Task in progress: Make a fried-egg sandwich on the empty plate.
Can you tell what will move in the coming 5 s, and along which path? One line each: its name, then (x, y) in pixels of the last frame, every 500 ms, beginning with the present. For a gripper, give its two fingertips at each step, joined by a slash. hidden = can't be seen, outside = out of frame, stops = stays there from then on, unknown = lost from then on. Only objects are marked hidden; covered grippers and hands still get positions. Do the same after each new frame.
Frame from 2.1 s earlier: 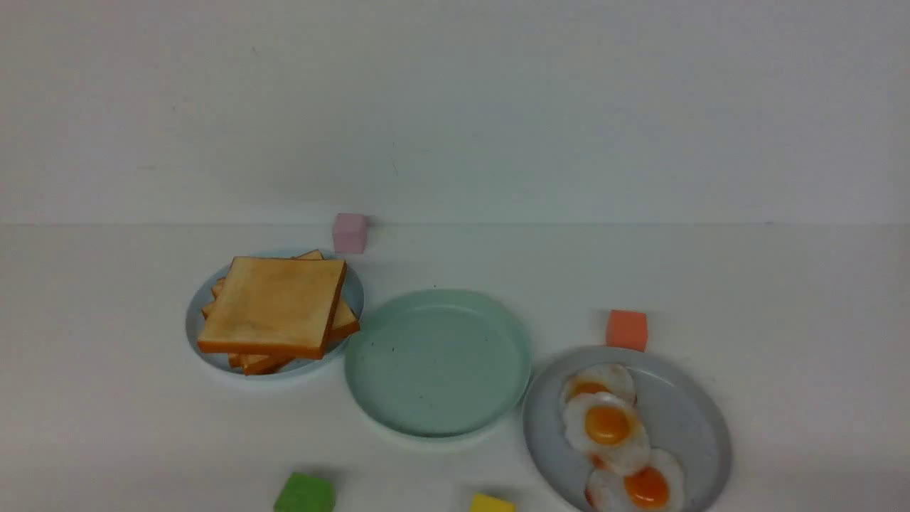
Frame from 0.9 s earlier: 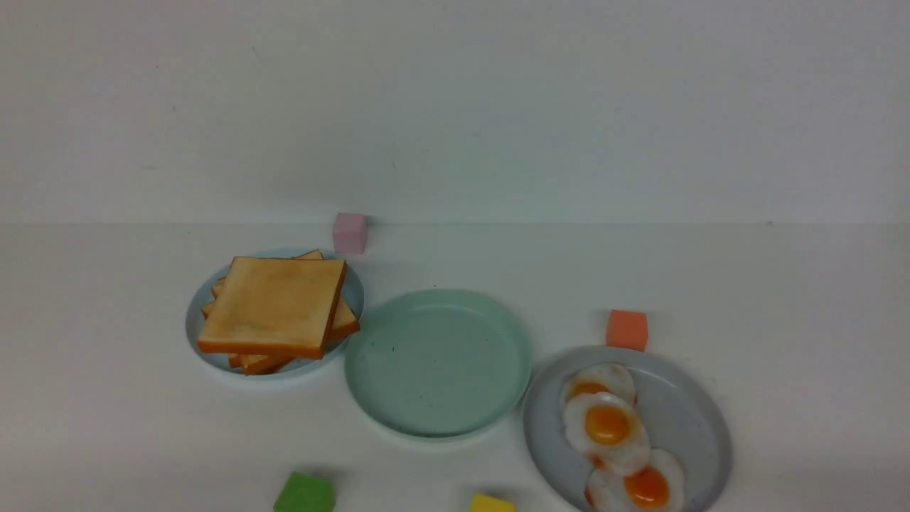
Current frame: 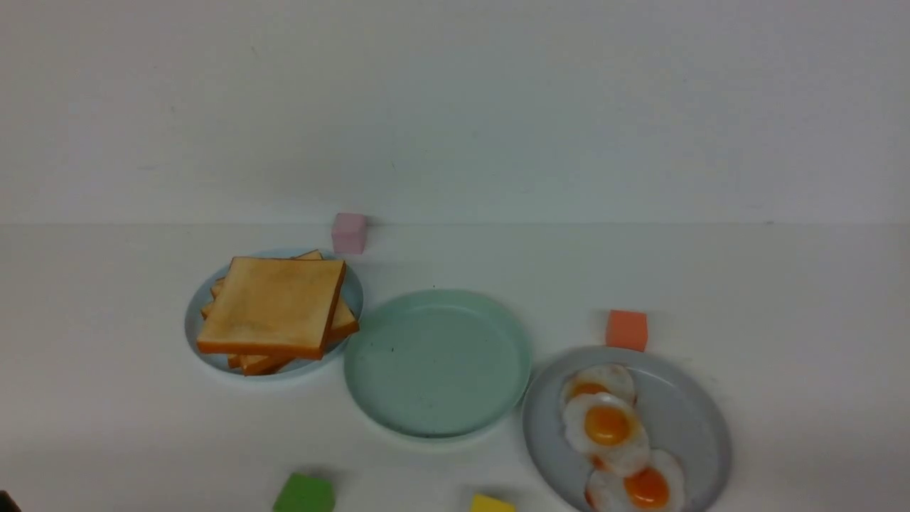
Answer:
toast slice: (273, 306) (273, 306) (273, 306) (273, 306) (273, 306) (275, 305) (278, 303) (306, 276) (437, 298) (437, 345) (437, 354)
robot's left gripper: outside outside outside (151, 338)/(180, 318) (175, 333)/(220, 306) (210, 342)/(250, 315) (212, 338)/(243, 319) (217, 278)/(221, 276) (377, 321)/(381, 319) (378, 364)/(389, 358) (340, 301)/(386, 289)
robot's right gripper: outside outside outside (850, 425)/(880, 428) (852, 489)/(882, 489) outside outside outside outside/(844, 508) outside/(845, 507) (829, 411)/(861, 397)

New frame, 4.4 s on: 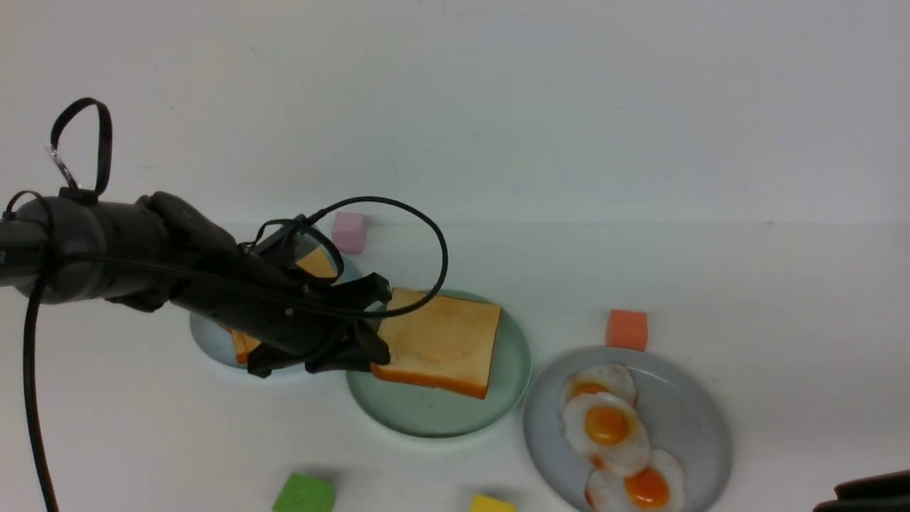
toast slice: (437, 343) (437, 352) (437, 362) stops
fried egg: (607, 432) (607, 432) (607, 432) (607, 432) (607, 432) (607, 432) (608, 434) (593, 414) (497, 316) (435, 347) (435, 348)
robot's left gripper: (379, 362)/(385, 358) (356, 331)/(399, 313) (333, 334)/(340, 335) (292, 421)/(292, 421) (291, 429)/(291, 429) (289, 441)/(289, 441) (287, 450)/(288, 451) (286, 454)/(288, 456) (287, 441)/(291, 443) (286, 437)/(292, 440) (260, 242)/(276, 233)
robot's right gripper: outside/(845, 509) (837, 429)/(866, 412) (718, 400)/(752, 404) (639, 402)/(666, 400) (628, 400)/(652, 401) (618, 411)/(641, 413) (622, 426)/(640, 427) (640, 421)/(642, 421) (494, 287)/(497, 286) (449, 318)/(467, 313) (503, 79)/(529, 69)

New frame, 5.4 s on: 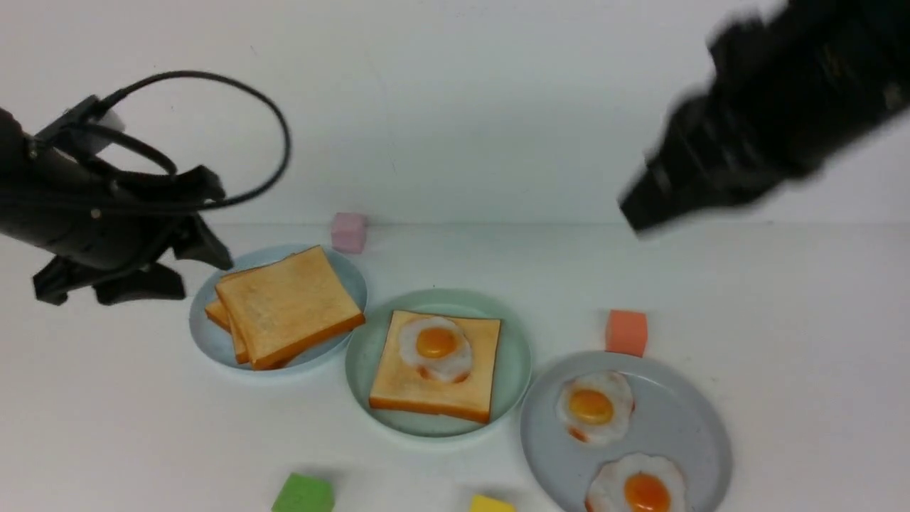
toast slice: (289, 306) (290, 305) (292, 304) (303, 302) (354, 298) (404, 304) (439, 344) stops
robot's left gripper: (187, 287)/(228, 260) (222, 322)/(253, 299) (225, 329)/(255, 308) (242, 328)/(259, 316) (249, 324)/(251, 323) (367, 313)/(368, 313) (392, 334)/(393, 333) (390, 340)/(392, 339) (386, 335)/(390, 334) (377, 340)/(400, 337) (316, 308)/(348, 306)
robot's right gripper: (636, 215)/(637, 214) (659, 351)/(670, 341) (656, 347)/(669, 334) (656, 348)/(671, 332) (652, 349)/(669, 332) (654, 359)/(675, 339) (662, 383)/(683, 362) (664, 386)/(685, 366) (665, 389)/(686, 369) (666, 389)/(687, 369) (676, 379)/(697, 359)

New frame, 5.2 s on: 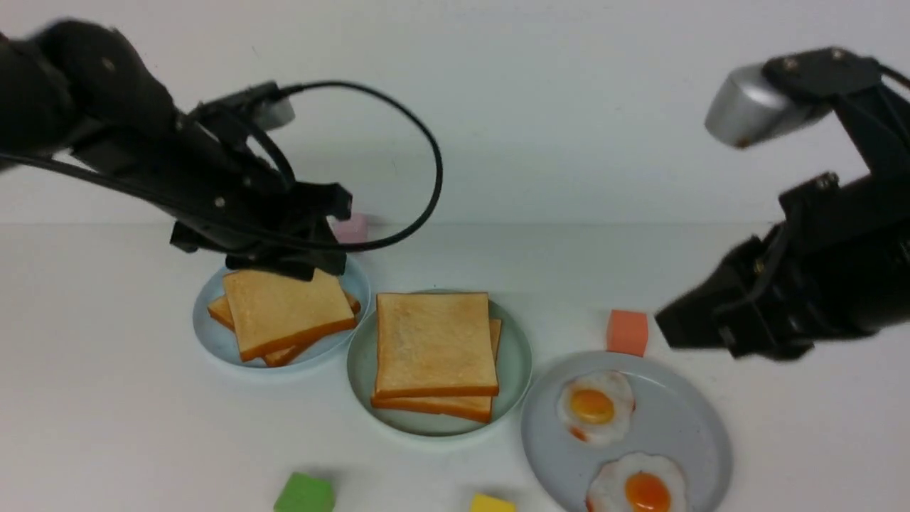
robot's left gripper: (315, 271)/(344, 266) (334, 330)/(334, 330) outside outside outside outside outside stops
robot's right gripper: (668, 332)/(688, 318) (713, 257)/(713, 257) outside outside outside outside outside outside outside outside outside

